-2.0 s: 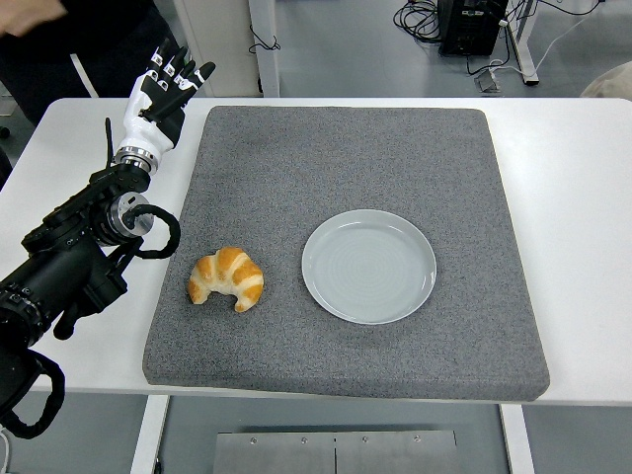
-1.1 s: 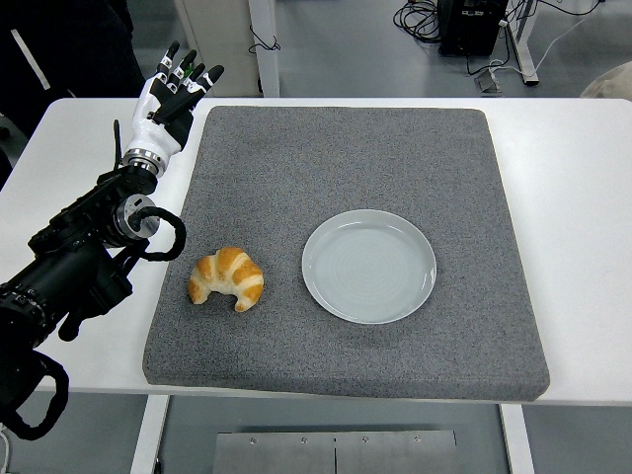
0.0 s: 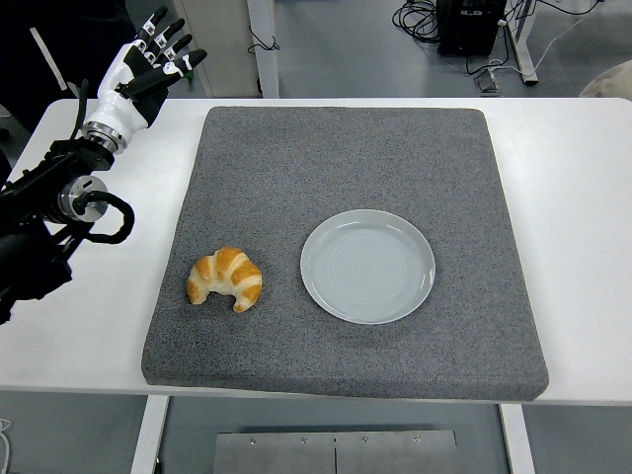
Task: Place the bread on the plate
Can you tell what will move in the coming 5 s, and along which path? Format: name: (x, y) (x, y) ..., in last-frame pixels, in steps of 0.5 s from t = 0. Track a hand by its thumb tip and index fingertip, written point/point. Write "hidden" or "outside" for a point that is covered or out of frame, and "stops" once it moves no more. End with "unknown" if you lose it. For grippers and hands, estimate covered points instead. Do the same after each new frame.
black and white robot hand: (204, 52)/(164, 9) (211, 90)/(178, 38) (213, 115)/(192, 44) (209, 155)/(208, 67) (201, 206)/(220, 110) (196, 254)/(229, 161) (204, 284)/(243, 197) (215, 297)/(254, 211) (229, 300)/(265, 218) (236, 300)/(269, 225) (236, 298)/(267, 230)

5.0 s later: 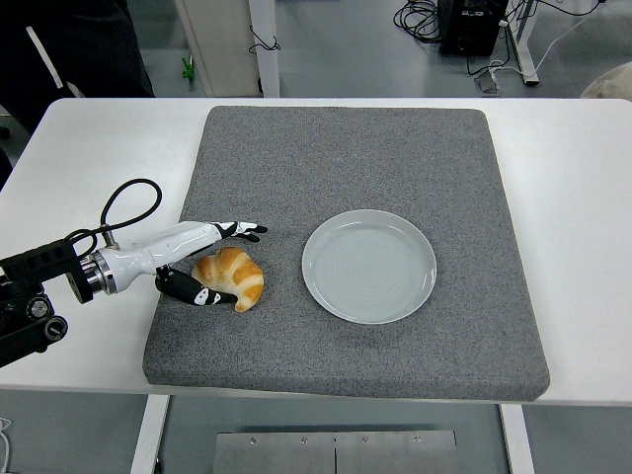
croissant: (227, 276) (228, 275) (226, 250) (215, 169) (245, 119) (323, 122) (398, 143) (394, 165) (385, 200) (374, 231) (365, 249)
black and white robot hand: (236, 298)/(267, 229) (236, 297)/(265, 241) (231, 272)/(260, 231) (221, 191)/(249, 148) (251, 144)/(282, 97) (327, 149)/(364, 101) (399, 169)/(443, 123) (394, 190)/(438, 149) (385, 221)/(427, 186) (373, 250)/(413, 217) (366, 266)/(403, 235)

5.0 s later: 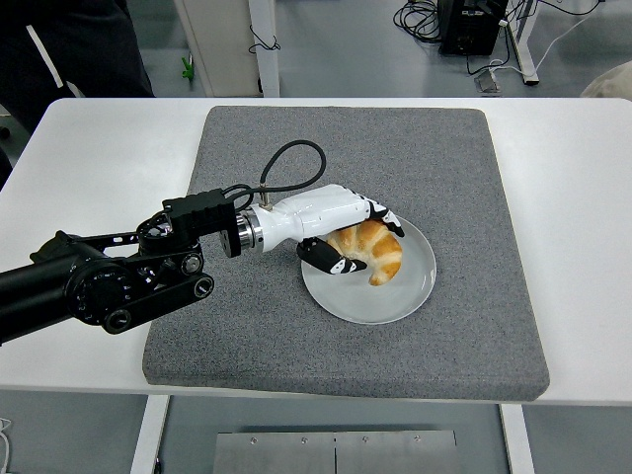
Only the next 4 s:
croissant: (365, 249) (363, 261) stops
black and white robot hand: (366, 266)/(403, 235) (364, 278)/(401, 248) (368, 284)/(404, 253) (365, 293)/(415, 236) (368, 271)/(416, 192) (365, 209)/(385, 111) (320, 145)/(297, 57) (271, 112)/(223, 50) (236, 105)/(182, 69)

